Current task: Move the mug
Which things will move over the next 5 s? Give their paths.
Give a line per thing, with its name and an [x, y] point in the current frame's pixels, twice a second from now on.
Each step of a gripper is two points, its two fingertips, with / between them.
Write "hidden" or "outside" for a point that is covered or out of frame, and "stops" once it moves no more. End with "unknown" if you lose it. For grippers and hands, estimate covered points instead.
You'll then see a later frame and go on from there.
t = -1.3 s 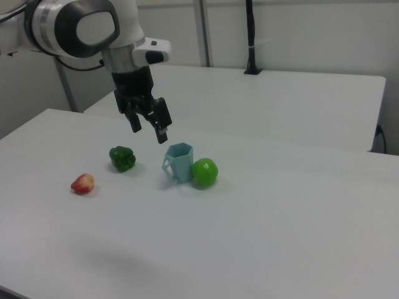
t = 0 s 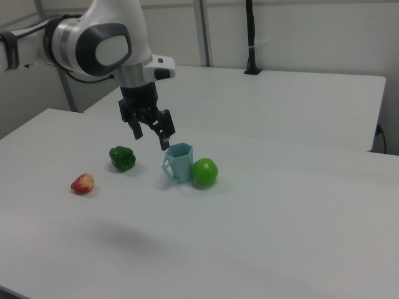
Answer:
light blue hexagonal mug: [179, 163] [179, 163] [179, 163] [179, 163] [179, 163] [180, 164] [180, 163] [182, 161] [177, 153] [163, 158] [144, 174]
gripper: [165, 148]/[141, 139] [171, 158]/[147, 149] [173, 171]/[151, 162] [177, 179]/[159, 168] [180, 179]/[161, 169] [177, 179]/[165, 172] [174, 179]/[168, 176] [174, 177]/[169, 175] [171, 167]/[165, 165] [144, 170]/[139, 167] [129, 191]/[124, 188]

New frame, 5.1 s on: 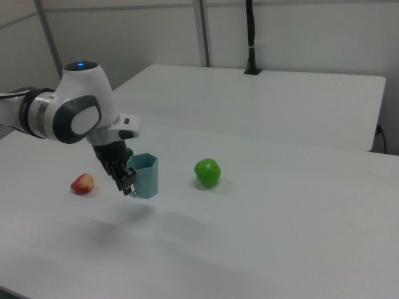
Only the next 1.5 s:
light blue hexagonal mug: [142, 176] [136, 190] [134, 196] [133, 196]
gripper: [129, 193]/[124, 189] [123, 205]/[118, 202] [121, 211]/[116, 207] [124, 210]/[108, 200]

